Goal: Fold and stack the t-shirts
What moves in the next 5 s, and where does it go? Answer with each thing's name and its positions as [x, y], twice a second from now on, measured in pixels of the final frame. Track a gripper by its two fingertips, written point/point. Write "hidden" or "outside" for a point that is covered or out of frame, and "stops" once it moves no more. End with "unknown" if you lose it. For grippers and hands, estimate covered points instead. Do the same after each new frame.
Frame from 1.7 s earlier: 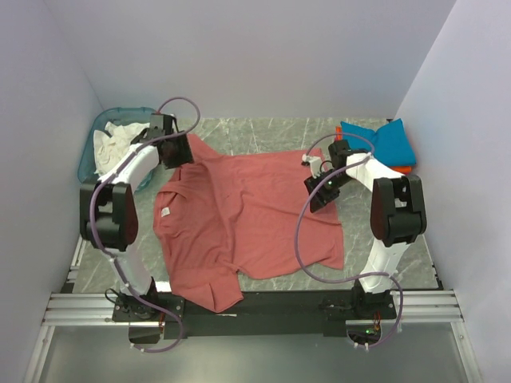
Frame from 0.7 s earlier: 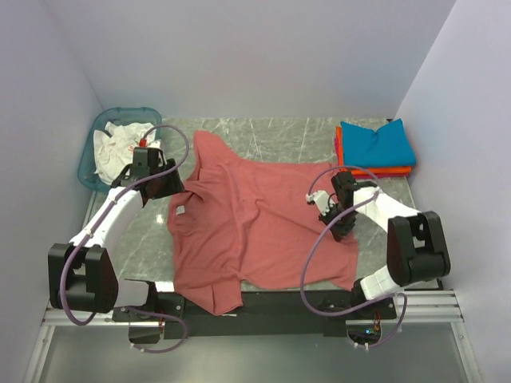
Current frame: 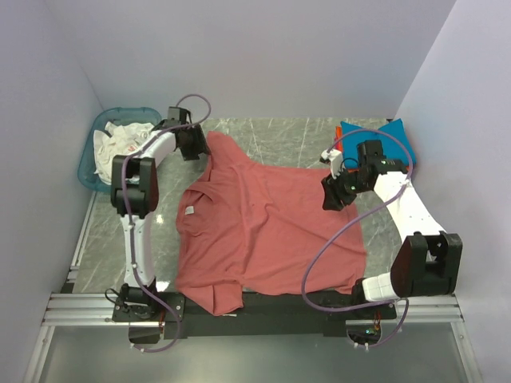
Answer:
robot's left gripper: [200, 158]/[211, 153] [211, 160]/[211, 160] [199, 184]/[206, 181] [185, 164]/[194, 158] [188, 162]/[195, 157] [192, 161]/[197, 159] [195, 161]/[196, 160] [195, 154]/[195, 154] [191, 140]/[191, 140] [185, 142]/[185, 142] [168, 140]/[168, 140]
robot's right gripper: [323, 207]/[329, 201] [316, 206]/[322, 201] [315, 206]/[321, 201] [315, 206]/[321, 201] [315, 206]/[320, 201] [315, 207]/[320, 201] [315, 207]/[320, 202] [315, 208]/[321, 203] [317, 207]/[323, 202] [322, 199]/[330, 194] [323, 176]/[331, 173]

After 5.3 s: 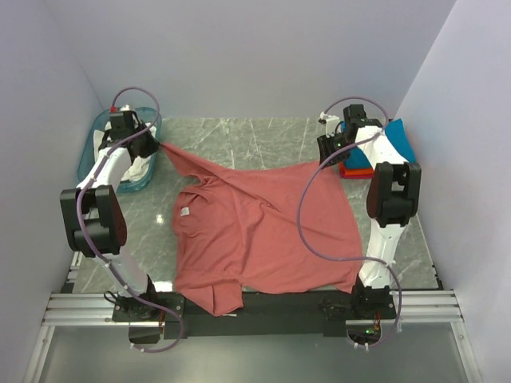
salmon red t-shirt: [257, 227] [256, 227] [256, 227] [256, 227] [258, 217] [246, 163] [237, 139] [240, 182] [244, 225] [247, 219] [251, 201]
robot's left gripper: [162, 146]/[162, 146] [164, 147]/[164, 147] [166, 149]/[166, 149] [167, 149]/[167, 149] [161, 127]/[161, 127] [127, 63]/[127, 63] [28, 16]/[28, 16] [31, 19]/[31, 19] [140, 105]/[140, 105] [169, 122]/[169, 122] [165, 100]/[165, 100]
robot's right gripper: [320, 168]/[328, 165] [323, 162]/[331, 159] [324, 162]/[330, 160] [326, 162]/[326, 162] [328, 145]/[328, 145] [369, 74]/[369, 74] [472, 86]/[472, 86] [439, 87]/[439, 87] [346, 135]/[346, 135] [323, 143]/[323, 143] [334, 131]/[334, 131]

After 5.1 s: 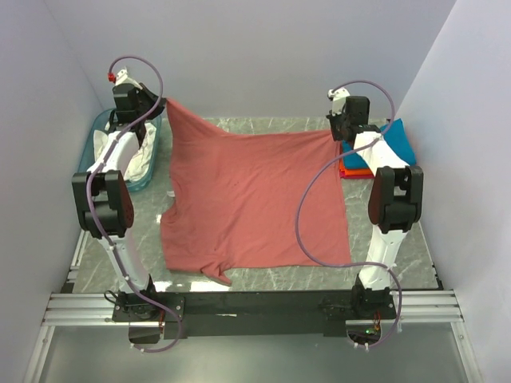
salmon red t-shirt: [252, 199] [252, 199] [232, 145] [243, 206] [254, 234] [253, 216] [251, 207] stops
robot's left gripper: [164, 99]/[164, 99] [163, 104]/[163, 104] [30, 80]/[30, 80] [37, 69]/[37, 69] [155, 115]/[155, 115] [172, 120]/[172, 120] [169, 111]/[169, 111] [173, 121]/[173, 121] [172, 121]/[172, 121] [170, 128]/[170, 128] [168, 130]/[168, 130]
robot's right gripper: [335, 131]/[335, 131] [336, 136]/[336, 136] [419, 86]/[419, 86] [432, 90]/[432, 90] [342, 137]/[342, 137] [325, 144]/[325, 144] [326, 136]/[326, 136] stops

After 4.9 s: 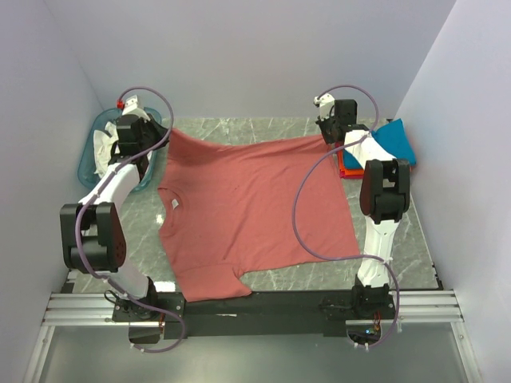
salmon red t-shirt: [251, 208] [251, 209] [251, 210] [251, 211] [251, 213] [251, 215] stops
robot's left gripper: [169, 131]/[169, 131] [167, 131]/[167, 131] [166, 133]/[166, 133] [166, 138]/[166, 138] [167, 144]/[167, 144] [166, 149]/[166, 149] [169, 152]/[169, 152] [171, 156]/[171, 156] [172, 159]/[172, 159] [173, 162]/[173, 162] [174, 166]/[174, 166]
robot's right gripper: [326, 135]/[326, 135] [327, 136]/[327, 136] [327, 141]/[327, 141] [327, 145]/[327, 145] [329, 150]/[329, 150] [330, 150]/[330, 150] [330, 152]/[330, 152] [330, 157]/[330, 157] [329, 166]/[335, 162] [329, 163]/[342, 154] [320, 173]/[331, 163]

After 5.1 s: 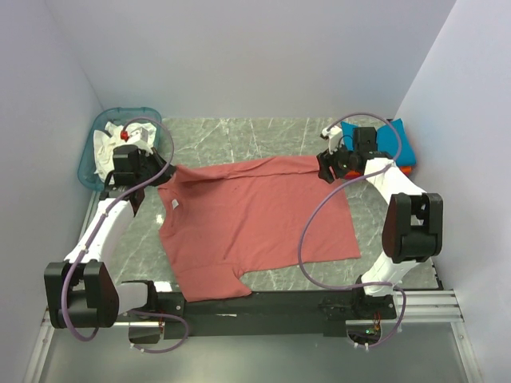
robot's left gripper: [175, 168]/[175, 168] [184, 184]/[184, 184] [192, 198]/[192, 198] [197, 204]/[197, 204] [187, 209]/[204, 202] [197, 194]/[210, 189] [199, 193]/[210, 189] [207, 190]/[207, 190] [202, 187]/[207, 185] [202, 185]/[209, 183] [209, 185]/[209, 185]

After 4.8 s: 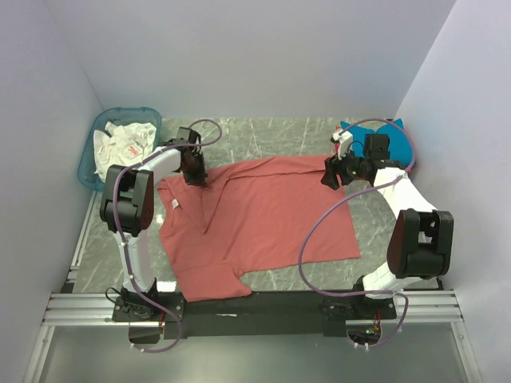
salmon red t-shirt: [252, 219] [252, 219] [252, 219] [252, 219] [252, 219] [252, 219] [252, 219] [248, 217] [243, 214] stops
robot's left gripper: [207, 186]/[207, 186] [223, 180]/[223, 180] [232, 198]/[247, 196] [178, 193]/[192, 184] [172, 193]/[184, 183] [166, 182]/[175, 175] [165, 188]/[174, 182] [169, 179]/[171, 177] [170, 163]/[172, 162] stops
robot's right gripper: [322, 181]/[333, 172] [323, 181]/[334, 172] [326, 180]/[337, 172] [327, 181]/[338, 174] [330, 191]/[342, 185] [330, 191]/[342, 185] [329, 192]/[341, 187] [331, 198]/[343, 191] [335, 205]/[347, 198] [332, 201]/[339, 198] [336, 215]/[336, 215]

